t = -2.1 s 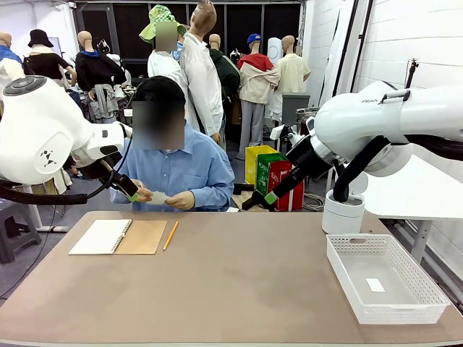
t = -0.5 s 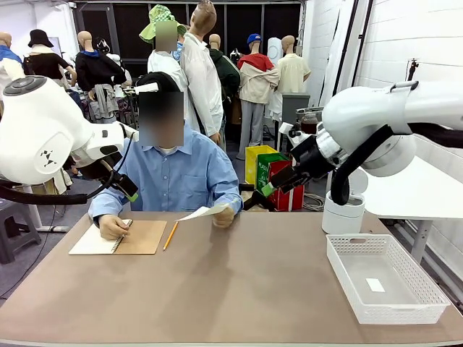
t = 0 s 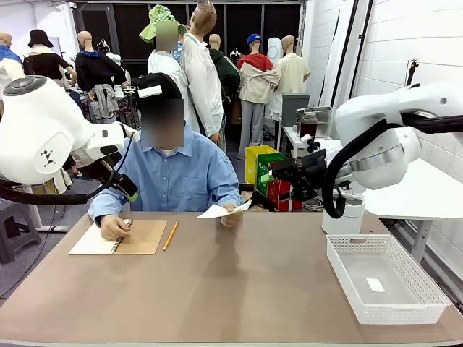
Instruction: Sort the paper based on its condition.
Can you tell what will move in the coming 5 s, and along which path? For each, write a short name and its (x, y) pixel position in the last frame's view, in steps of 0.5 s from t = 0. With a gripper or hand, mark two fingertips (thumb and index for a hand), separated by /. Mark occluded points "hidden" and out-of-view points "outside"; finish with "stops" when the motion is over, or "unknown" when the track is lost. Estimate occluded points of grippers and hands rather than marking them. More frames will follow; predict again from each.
white sheet of notebook paper: (223, 210) (237, 210) (238, 210) (240, 210) (242, 210) (245, 211) (247, 212) (248, 213) (246, 213) (244, 214) (266, 213)
hand on the right: (225, 206)/(221, 216) (233, 207)/(227, 219) (233, 207)/(228, 219) (234, 207)/(228, 219) (234, 207)/(228, 219) (235, 207)/(228, 218) (235, 208)/(228, 218) (235, 208)/(228, 219) (235, 208)/(228, 219) (231, 209)/(228, 221) (210, 217)/(209, 231)
robot's right gripper: (278, 197)/(262, 180) (277, 210)/(260, 193) (279, 206)/(263, 187) (278, 208)/(268, 183) (272, 222)/(266, 194) (269, 226)/(264, 197) (266, 222)/(263, 202) (265, 220)/(263, 202) (265, 215)/(263, 206) (263, 212)/(263, 211) (276, 204)/(276, 204)

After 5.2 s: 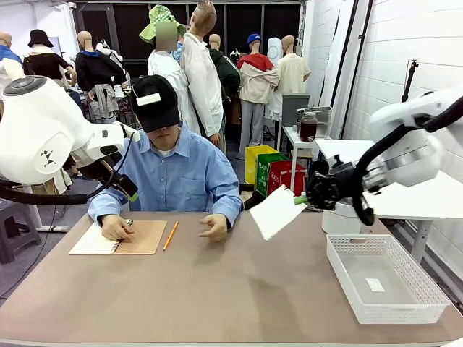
white sheet of notebook paper: (278, 212) (332, 226) (353, 237) (360, 245) (361, 251) (362, 257) (361, 261) (367, 265) (373, 275) (374, 280) (374, 280)
orange pencil: (171, 236) (171, 236) (171, 234) (174, 228) (177, 227) (180, 227) (181, 226) (180, 226) (179, 226) (178, 225) (155, 210)
hand on the left: (133, 231)/(131, 238) (133, 231)/(131, 238) (127, 228)/(123, 234) (114, 233)/(109, 238) (124, 223)/(118, 228) (133, 214)/(128, 219) (139, 212)/(133, 217) (138, 215)/(131, 219) (135, 217)/(129, 221) (133, 219)/(128, 222) (148, 209)/(140, 213)
hand on the right: (200, 221)/(199, 235) (171, 228)/(181, 236) (166, 232)/(174, 236) (169, 226)/(172, 232) (172, 227)/(175, 232) (174, 227)/(177, 232) (175, 227)/(178, 232) (175, 227)/(178, 231) (174, 227)/(177, 231) (173, 225)/(175, 230) (157, 207)/(158, 212)
robot's right gripper: (296, 204)/(296, 204) (348, 215)/(348, 215) (370, 229)/(370, 229) (375, 243)/(375, 243) (376, 259)/(376, 259) (381, 250)/(381, 250) (376, 251)/(376, 251) (386, 255)/(375, 250) (400, 253)/(374, 241) (417, 237)/(384, 226) (421, 232)/(387, 221)

